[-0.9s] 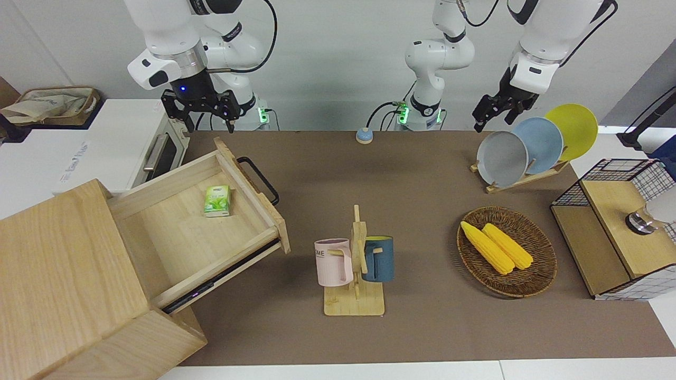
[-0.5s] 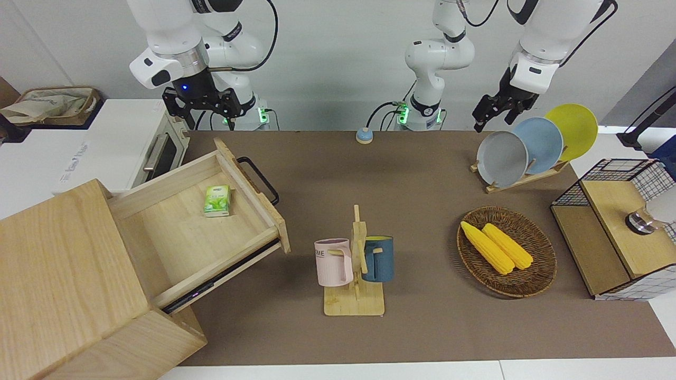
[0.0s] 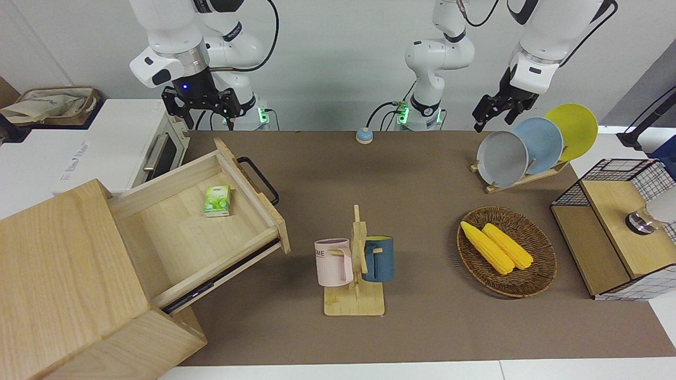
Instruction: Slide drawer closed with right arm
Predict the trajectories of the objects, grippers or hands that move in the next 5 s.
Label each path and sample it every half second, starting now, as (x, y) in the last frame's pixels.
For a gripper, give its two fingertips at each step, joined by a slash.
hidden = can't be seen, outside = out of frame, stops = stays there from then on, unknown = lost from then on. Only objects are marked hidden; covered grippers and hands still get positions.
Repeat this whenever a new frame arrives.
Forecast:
robot's right gripper: (194, 127)/(231, 128) (197, 126)/(234, 128) (198, 126)/(235, 128) (212, 128)/(230, 130) (231, 120)/(231, 120) (258, 115)/(258, 115) (278, 130)/(278, 130) (282, 150)/(282, 151) (281, 168)/(281, 168) (281, 182)/(282, 182) (272, 190)/(273, 191)

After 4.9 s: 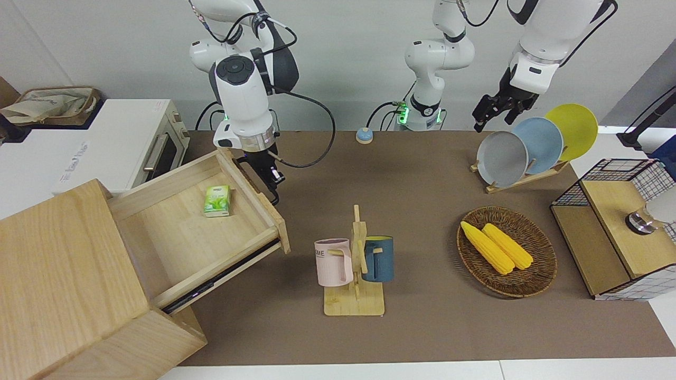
wooden drawer with black handle: (194, 226) (183, 232) (163, 243) (140, 255) (115, 268) (101, 275) (83, 285) stops
small green box: (217, 201) (206, 207) (185, 217) (162, 229) (138, 242) (126, 248) hidden hidden hidden hidden hidden
robot's right gripper: (273, 189)/(273, 189) (268, 199)/(268, 199) (247, 210)/(247, 211) (225, 220)/(225, 220) (193, 237)/(193, 237) (167, 245)/(167, 245) (167, 246)/(167, 246) (188, 241)/(188, 241) (217, 205)/(227, 212) (203, 172)/(237, 180) (189, 141)/(226, 144)

